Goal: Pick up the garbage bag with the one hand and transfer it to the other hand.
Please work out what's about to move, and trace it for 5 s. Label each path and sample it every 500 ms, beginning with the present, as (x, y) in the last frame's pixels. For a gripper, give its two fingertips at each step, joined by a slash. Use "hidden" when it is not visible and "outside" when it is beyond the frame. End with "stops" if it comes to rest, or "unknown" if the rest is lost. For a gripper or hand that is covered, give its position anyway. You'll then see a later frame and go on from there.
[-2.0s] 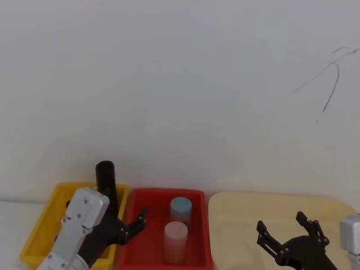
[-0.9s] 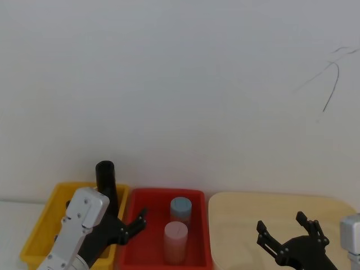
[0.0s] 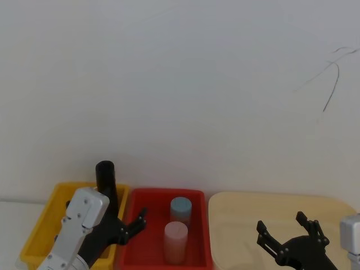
left gripper: (103, 200)/(144, 210) (103, 200)/(144, 210) (103, 201)/(144, 212) (88, 207)/(129, 220) (75, 208)/(114, 223) (66, 205)/(102, 221) (58, 209)/(94, 225) (52, 213)/(89, 228) (58, 212)/(93, 228) (65, 208)/(99, 222) (70, 203)/(102, 216)

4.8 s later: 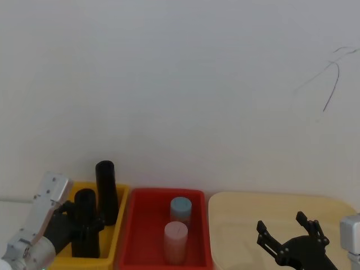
black garbage bag roll: (85, 226) (85, 226) (88, 221) (90, 216) (95, 207) (110, 178) (130, 157) (155, 153) (173, 154) (186, 155) (197, 159)
left gripper: (69, 204)/(102, 218) (71, 201)/(102, 213) (75, 197)/(102, 208) (79, 193)/(103, 203) (85, 184)/(107, 193) (98, 155)/(122, 163) (117, 134)/(143, 142) (142, 128)/(168, 138) (161, 127)/(186, 139) (175, 127)/(200, 139) (188, 131)/(211, 143)

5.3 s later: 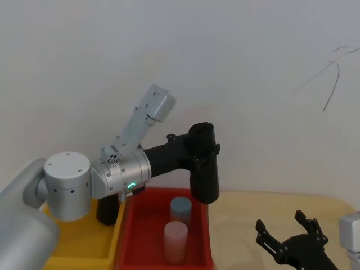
right gripper: (259, 223)/(299, 214) (247, 219)/(282, 205) (234, 207)/(266, 191) (224, 200)/(254, 183) (208, 199)/(237, 180) (201, 196)/(228, 176) (199, 195)/(224, 174) (198, 193)/(224, 174) (197, 192)/(223, 174) (196, 191)/(220, 174) (191, 190)/(216, 173)

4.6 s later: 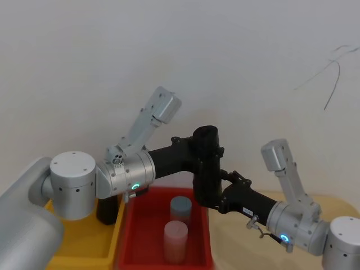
black garbage bag roll: (207, 167) (207, 167) (206, 167) (206, 167) (205, 167) (206, 167) (208, 166) (219, 158) (238, 156) (252, 172) (260, 197)
left gripper: (199, 138)/(222, 151) (199, 138)/(222, 151) (199, 138)/(222, 151) (199, 138)/(222, 151) (199, 138)/(222, 151) (200, 137)/(224, 153) (202, 137)/(228, 157) (204, 137)/(230, 158) (197, 134)/(222, 154) (175, 134)/(201, 152) (146, 136)/(175, 152)
right gripper: (195, 191)/(220, 174) (190, 190)/(215, 172) (188, 188)/(211, 172) (189, 186)/(209, 174) (190, 185)/(209, 174) (190, 186)/(209, 175) (191, 185)/(211, 174) (201, 176)/(222, 167) (221, 173)/(242, 164) (236, 180)/(259, 172) (244, 191)/(272, 183)

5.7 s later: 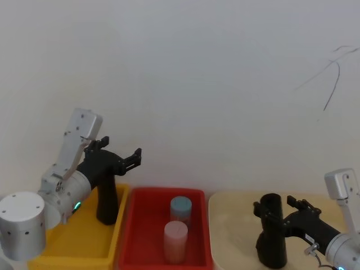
black garbage bag roll: (272, 231) (265, 230) (258, 229) (253, 228) stops
left gripper: (106, 140)/(139, 151) (101, 142)/(134, 153) (96, 144)/(130, 154) (92, 145)/(126, 155) stops
right gripper: (256, 206)/(290, 199) (259, 208)/(291, 200) (261, 210)/(293, 200) (260, 213)/(290, 201) (245, 224)/(267, 204) (223, 227)/(243, 204) (204, 231)/(223, 205) (193, 237)/(211, 210) (184, 241)/(202, 216) (177, 244)/(195, 220) (175, 246)/(193, 222)

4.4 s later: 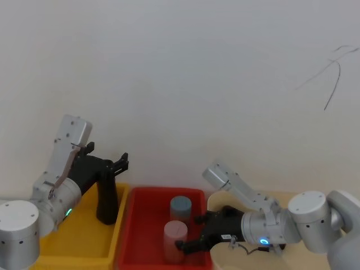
pink-lidded jar: (175, 242) (175, 242) (175, 242) (175, 242) (175, 242) (175, 242) (175, 240) (190, 222) (208, 199) (231, 182) (271, 190)
right gripper: (177, 244)/(196, 220) (175, 246)/(193, 221) (173, 247)/(191, 223) (172, 249)/(188, 224) (169, 249)/(185, 224) (168, 248)/(183, 225) (168, 245)/(182, 226) (182, 225)/(198, 209) (200, 201)/(218, 187) (222, 184)/(242, 172) (262, 192)/(283, 181)

